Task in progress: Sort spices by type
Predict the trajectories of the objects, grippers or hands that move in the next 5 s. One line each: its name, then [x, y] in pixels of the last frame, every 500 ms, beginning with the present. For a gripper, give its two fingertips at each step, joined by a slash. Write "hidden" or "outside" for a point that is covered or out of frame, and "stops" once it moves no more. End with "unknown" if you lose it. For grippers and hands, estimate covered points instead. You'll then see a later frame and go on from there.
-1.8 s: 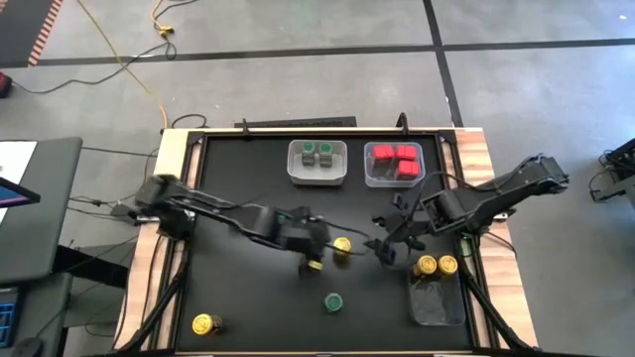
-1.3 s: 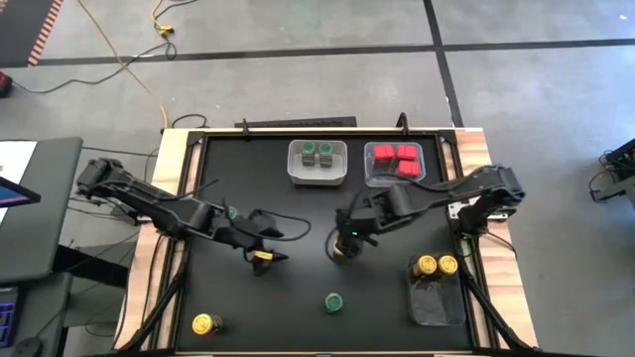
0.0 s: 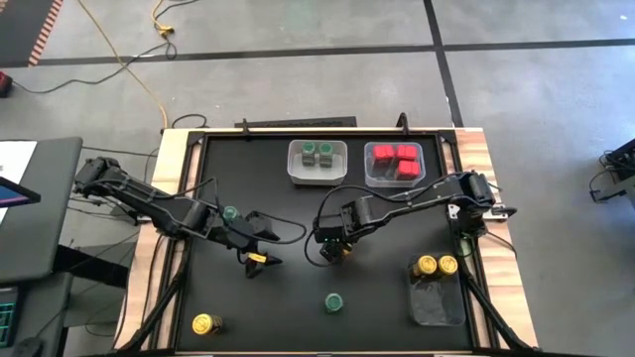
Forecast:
yellow-lidded spice jar: [341, 250] [341, 250] [341, 250] [341, 249] [356, 253] [387, 261] [426, 280] [448, 293] [451, 297] [446, 295] [443, 293]
robot's right gripper: [332, 249]/[348, 229] [333, 255]/[351, 237] [334, 256]/[349, 241] [334, 259]/[347, 246] [340, 256]/[350, 243] [372, 260]/[378, 243] [442, 294]/[442, 272] [457, 306]/[455, 285] [457, 308]/[455, 289] [449, 302]/[449, 284] [449, 303]/[448, 285]

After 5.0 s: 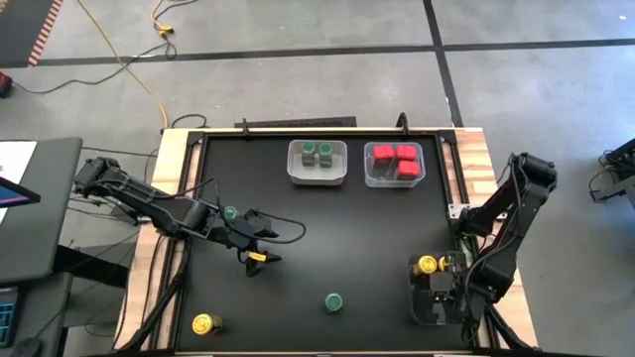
robot's right gripper: [449, 303]/[448, 285] [452, 301]/[450, 282] [452, 302]/[450, 283] [452, 304]/[450, 284] [452, 304]/[451, 284] [453, 304]/[451, 284] [453, 304]/[451, 284] [454, 309]/[451, 280] [461, 310]/[458, 280] [463, 296]/[461, 265] [404, 282]/[411, 253]

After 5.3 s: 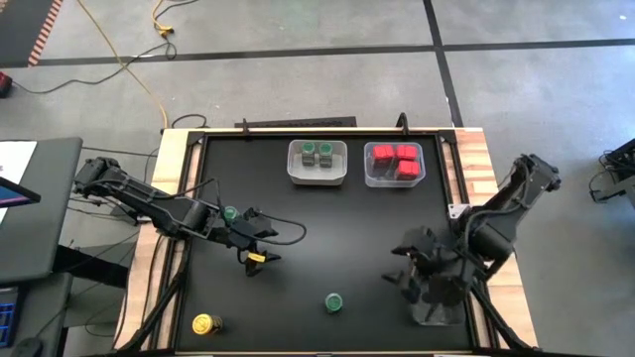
robot's left gripper: [279, 236]/[280, 258] [279, 235]/[281, 257] [277, 228]/[287, 242] [265, 216]/[282, 224] [258, 216]/[276, 222] [228, 210]/[248, 214] [227, 202]/[245, 211] [227, 203]/[248, 216] [217, 204]/[238, 216] [219, 212]/[238, 223] [226, 215]/[235, 222]
robot's right gripper: [382, 276]/[393, 252] [369, 254]/[382, 228] [377, 234]/[393, 213] [384, 227]/[399, 204] [380, 225]/[395, 202] [374, 223]/[389, 201] stops

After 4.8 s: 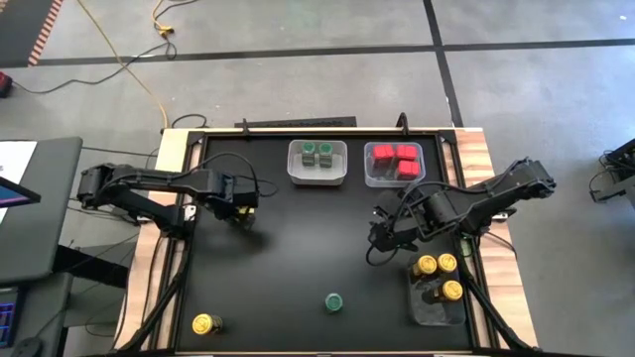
robot's left gripper: [224, 212]/[237, 222] [228, 215]/[233, 225] [238, 218]/[230, 228] [263, 213]/[255, 223] [288, 210]/[278, 217] [312, 174]/[301, 180] [310, 160]/[299, 164] [310, 160]/[299, 163] [312, 164]/[301, 166] stops
robot's right gripper: [369, 222]/[386, 202] [368, 221]/[387, 203] [369, 221]/[387, 203] [368, 221]/[386, 203] [365, 219]/[384, 201] [364, 209]/[384, 193] [364, 205]/[384, 190] [364, 204]/[384, 188] stops

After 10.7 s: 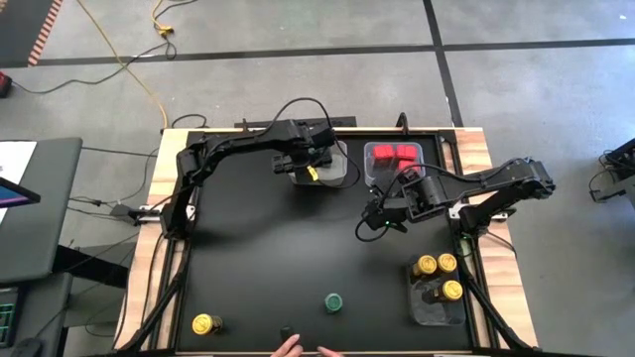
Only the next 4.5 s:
robot's left gripper: [314, 167]/[299, 169] [320, 163]/[303, 167] [300, 164]/[283, 171] [290, 188]/[278, 202] [281, 219]/[276, 235] [279, 214]/[280, 231] [278, 214]/[280, 231] [278, 213]/[282, 228] [278, 213]/[281, 229] [270, 206]/[276, 221]
robot's right gripper: [367, 202]/[387, 184] [367, 202]/[387, 184] [363, 202]/[382, 185] [361, 202]/[381, 185] [356, 202]/[376, 186] [351, 199]/[371, 184] [356, 196]/[377, 181] [366, 214]/[387, 201] [332, 225]/[347, 215] [344, 216]/[357, 206]

